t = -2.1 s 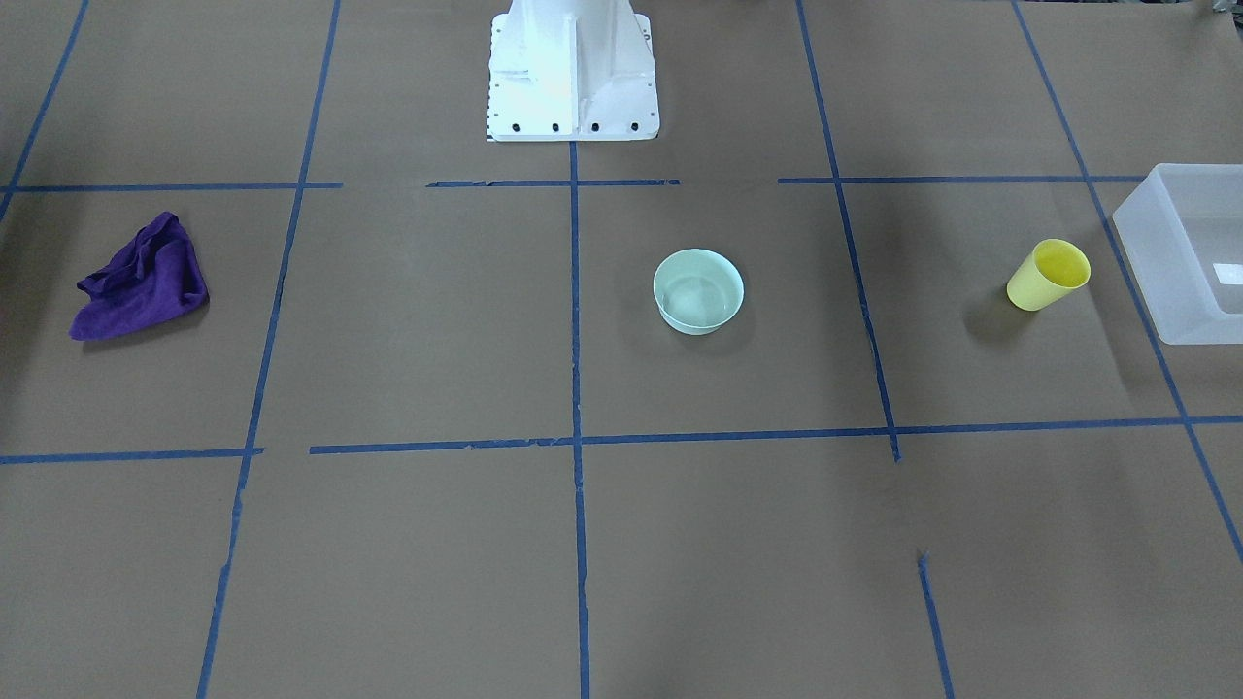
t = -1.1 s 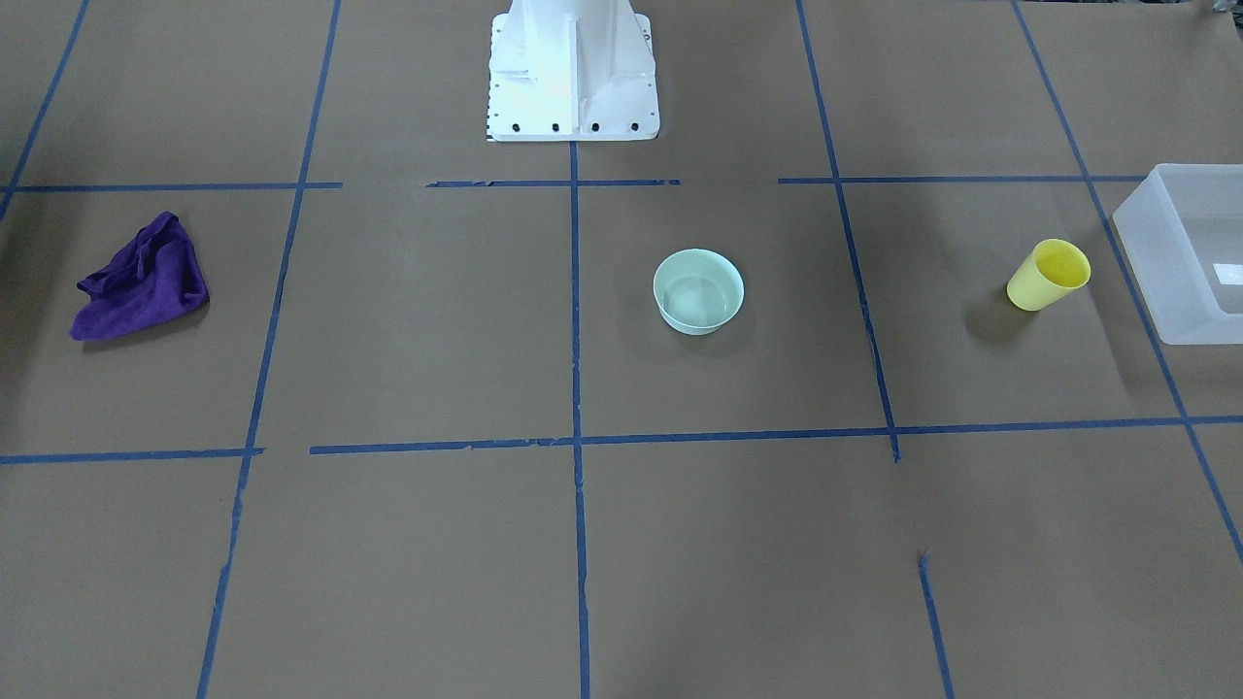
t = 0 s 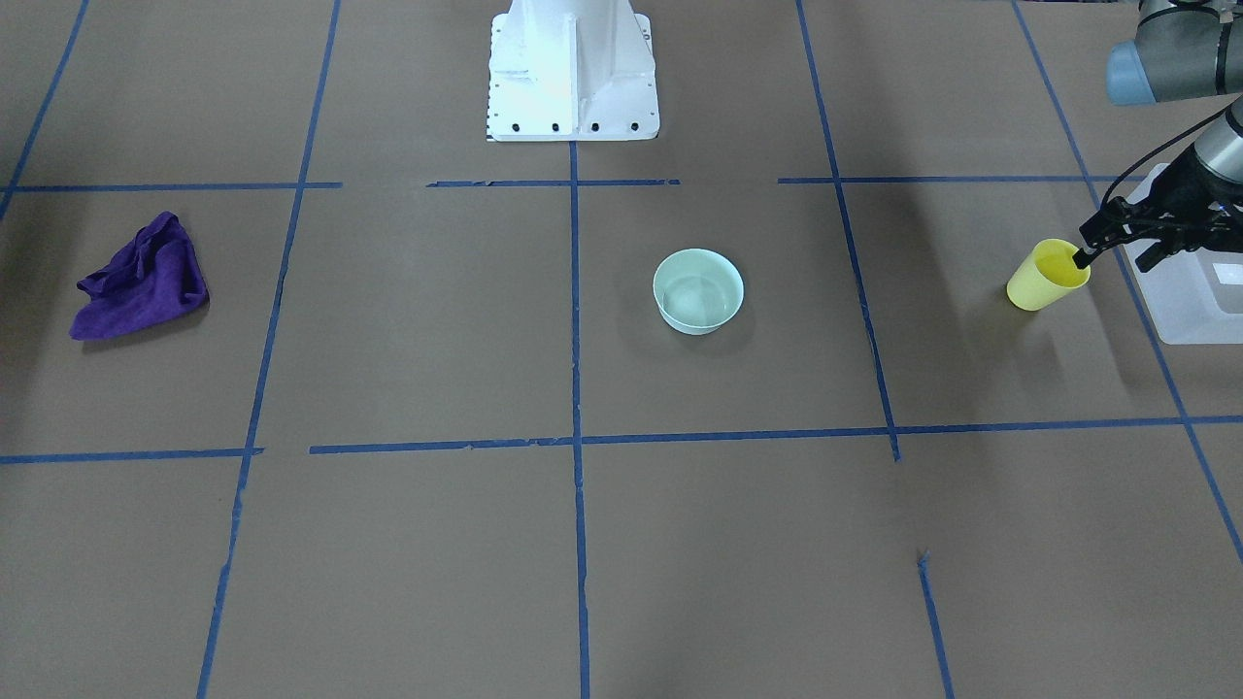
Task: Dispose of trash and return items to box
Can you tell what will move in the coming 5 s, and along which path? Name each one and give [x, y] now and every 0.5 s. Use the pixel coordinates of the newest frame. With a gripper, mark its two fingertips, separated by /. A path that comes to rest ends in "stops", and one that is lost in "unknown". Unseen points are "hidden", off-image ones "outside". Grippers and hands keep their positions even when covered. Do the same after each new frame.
yellow cup: [1047, 274] [1047, 274] [1045, 273] [1040, 269] [1076, 260] [1129, 249] [1182, 239] hidden hidden hidden hidden
robot's left gripper: [1134, 268]/[1077, 264] [1107, 269]/[1050, 264] [1087, 272]/[1041, 268] [1058, 276]/[1056, 276] [1070, 260]/[1068, 260] [1124, 238]/[1122, 237] [1192, 237]/[1190, 237] outside outside stops
robot's right gripper: outside outside outside outside outside outside outside [77, 278]/[5, 283] [167, 277]/[97, 280] [194, 270]/[124, 274] [192, 272]/[124, 274]

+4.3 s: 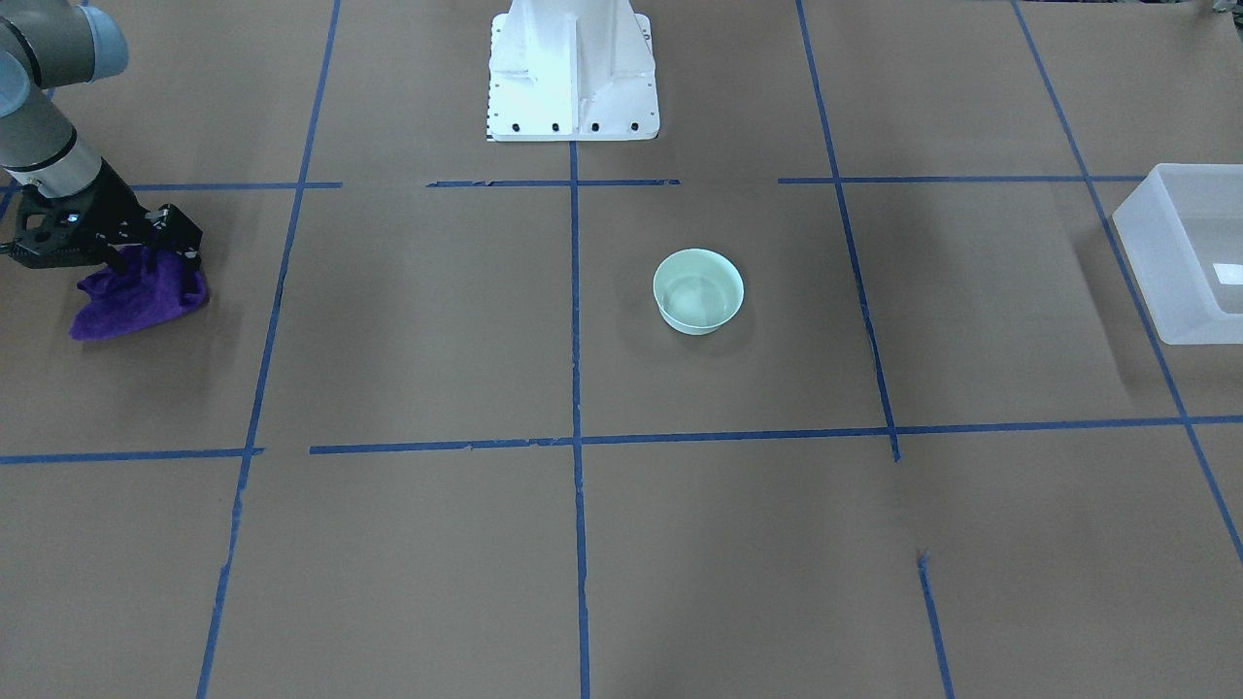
yellow cup: hidden hidden hidden hidden hidden hidden [1239, 254] [1232, 254] [1222, 254] [1215, 260] [1210, 266]
purple cloth: [144, 284] [141, 285] [139, 287] [136, 289] [122, 289] [93, 295] [58, 293] [33, 295] [14, 301] stops
robot's left gripper: outside outside outside outside outside outside outside outside outside/[1241, 259] outside/[1228, 259] outside
robot's right gripper: [186, 270]/[117, 275] [193, 271]/[123, 274] [179, 277]/[136, 278] [129, 287]/[126, 287] [90, 269]/[87, 269] [11, 246]/[9, 246] outside outside outside outside outside

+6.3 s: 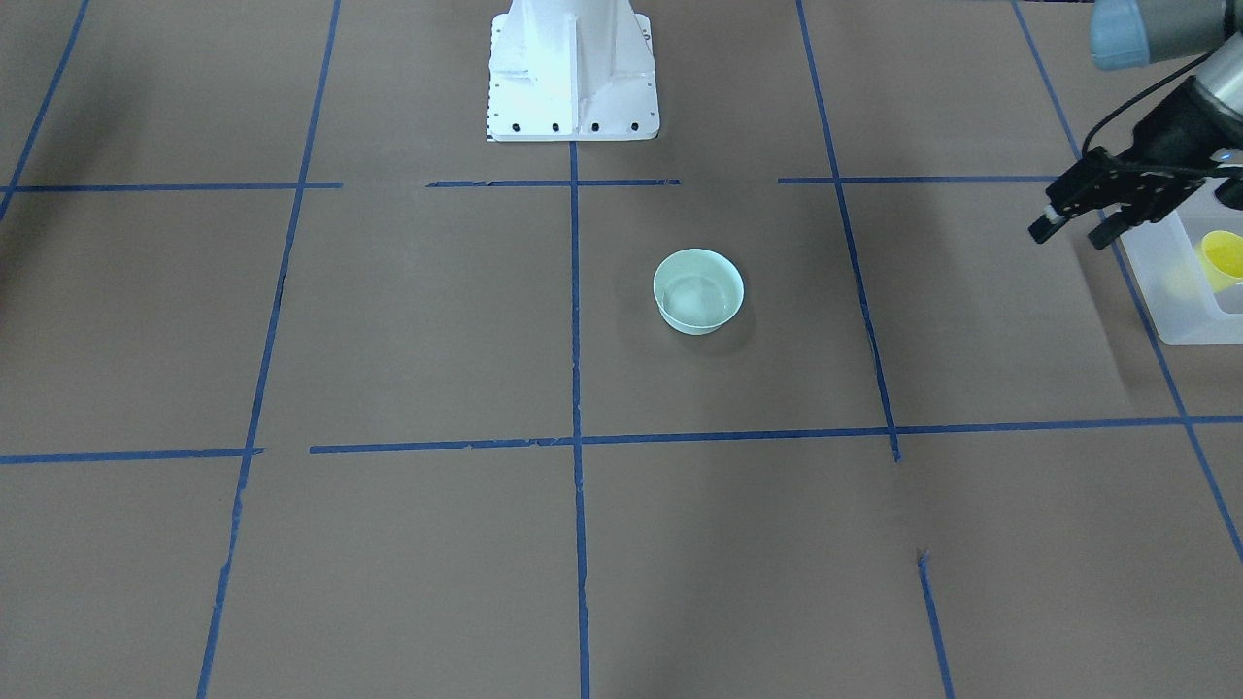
mint green bowl: [697, 291] [697, 291] [697, 291] [697, 291] [697, 291] [697, 291] [699, 292] [707, 293] [762, 295] [817, 297] hidden
robot's left gripper: [1091, 245]/[1036, 239] [936, 269]/[888, 265] [887, 283]/[839, 280] [847, 294]/[794, 294] [796, 294]/[737, 300] [774, 289]/[715, 297] [764, 290]/[711, 297] [735, 295]/[731, 295] [755, 276]/[754, 276] [841, 288]/[839, 288] [964, 307]/[962, 307]

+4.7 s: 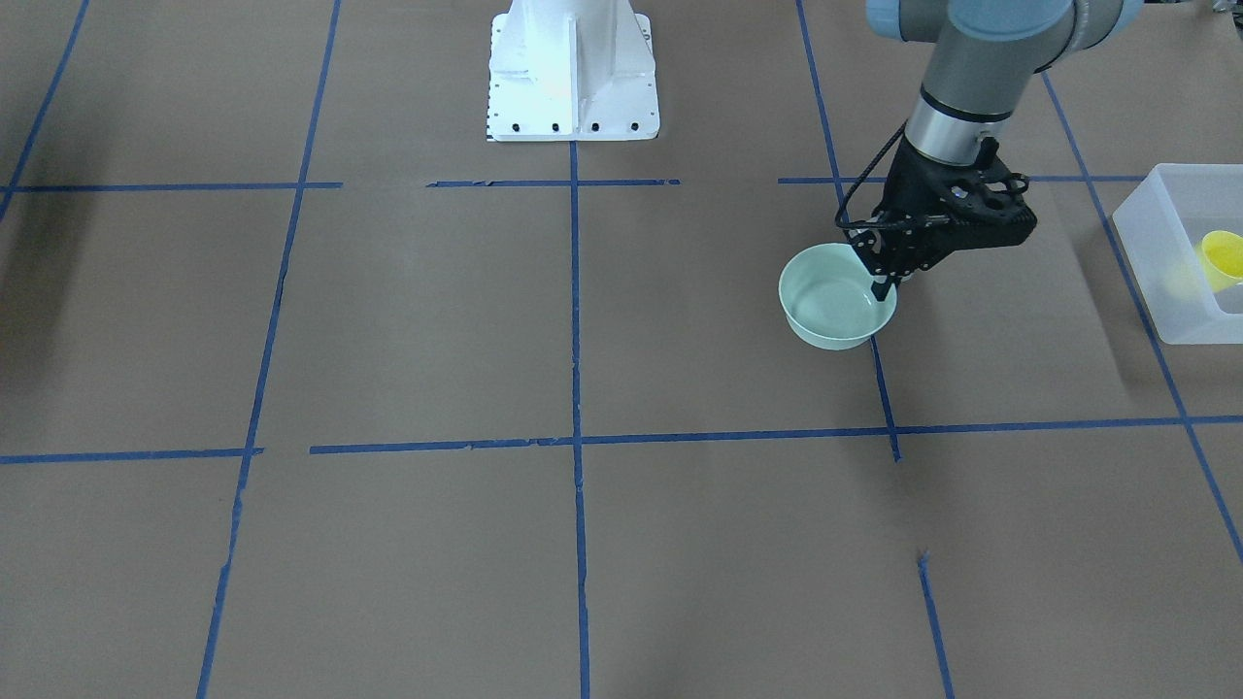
robot's left gripper: [883, 297]/[881, 297] [1026, 310]/[1023, 310] outside outside outside outside outside outside outside outside outside

